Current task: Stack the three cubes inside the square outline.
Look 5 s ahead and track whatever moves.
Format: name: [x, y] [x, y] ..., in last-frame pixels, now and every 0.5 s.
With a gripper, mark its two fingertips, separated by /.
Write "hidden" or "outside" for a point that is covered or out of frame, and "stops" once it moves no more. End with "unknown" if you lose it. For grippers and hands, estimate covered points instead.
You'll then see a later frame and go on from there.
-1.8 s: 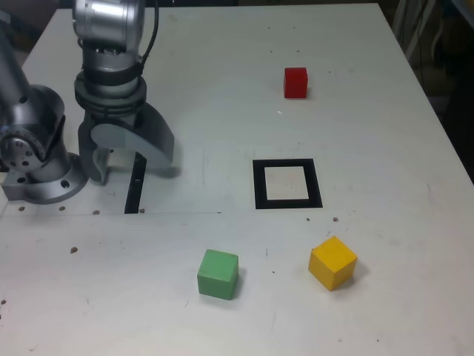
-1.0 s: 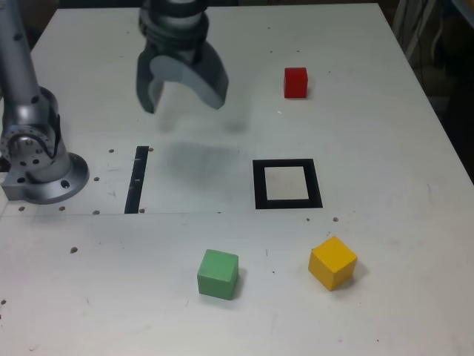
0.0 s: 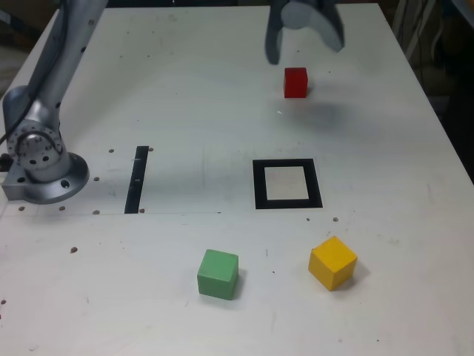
red cube: [295, 82] [295, 82] [295, 82] [295, 82] [293, 84] [288, 75] [287, 99] [287, 146] [286, 161] [286, 168] [286, 173]
gripper: [333, 67]/[277, 58] [328, 73]/[277, 63] [319, 98]/[276, 86] [309, 97]/[279, 89] [296, 94]/[280, 89] [292, 92]/[281, 90] [277, 98]/[263, 95] [285, 155]/[271, 153] [288, 170]/[275, 167] [290, 176]/[270, 172] [310, 188]/[270, 178]

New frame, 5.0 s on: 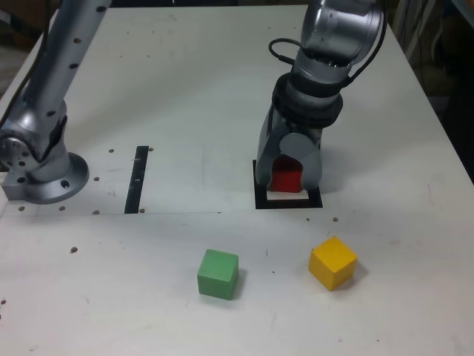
yellow cube: [333, 263] [333, 263] [333, 263] [333, 263] [333, 263] [333, 263] [334, 257] [316, 209] [299, 162] [286, 142] [281, 144]
gripper: [310, 188]/[270, 178] [329, 170]/[267, 158] [351, 201]/[277, 189] [351, 239]/[275, 230] [362, 265]/[288, 253] [354, 277]/[301, 268] [348, 274]/[316, 270] [349, 278]/[323, 274] [324, 177]/[296, 173] [295, 142]/[271, 134] [290, 158]/[268, 150]

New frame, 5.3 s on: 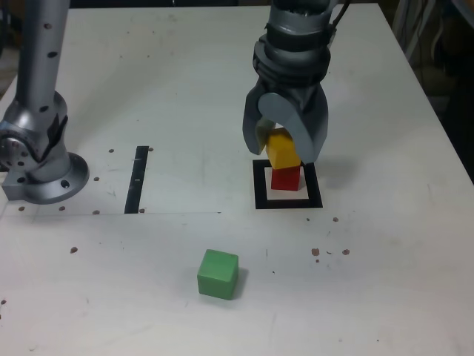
green cube: [218, 274] [218, 274] [218, 274] [218, 274] [218, 274] [218, 274] [218, 274] [218, 274] [218, 274] [223, 243] [231, 190]
gripper: [293, 159]/[271, 151] [294, 163]/[273, 156] [326, 170]/[271, 153] [329, 168]/[266, 148] [279, 163]/[207, 139] [255, 253]/[178, 229] [245, 268]/[170, 250] [252, 292]/[182, 272] [237, 295]/[192, 282] [225, 287]/[199, 279] [211, 272]/[188, 264]

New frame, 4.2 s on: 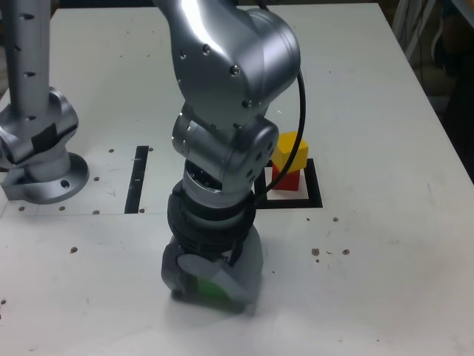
green cube: [218, 274] [226, 222] [235, 170] [245, 123] [268, 114] [285, 125] [286, 131] stops
gripper: [234, 291]/[196, 280] [220, 284]/[197, 278] [216, 247]/[192, 239] [257, 129]/[235, 123] [277, 132]/[255, 127] [291, 144]/[269, 139] [301, 148]/[273, 141] [328, 157]/[271, 142] [334, 133]/[266, 119] [233, 117]/[163, 98] [175, 154]/[111, 136]

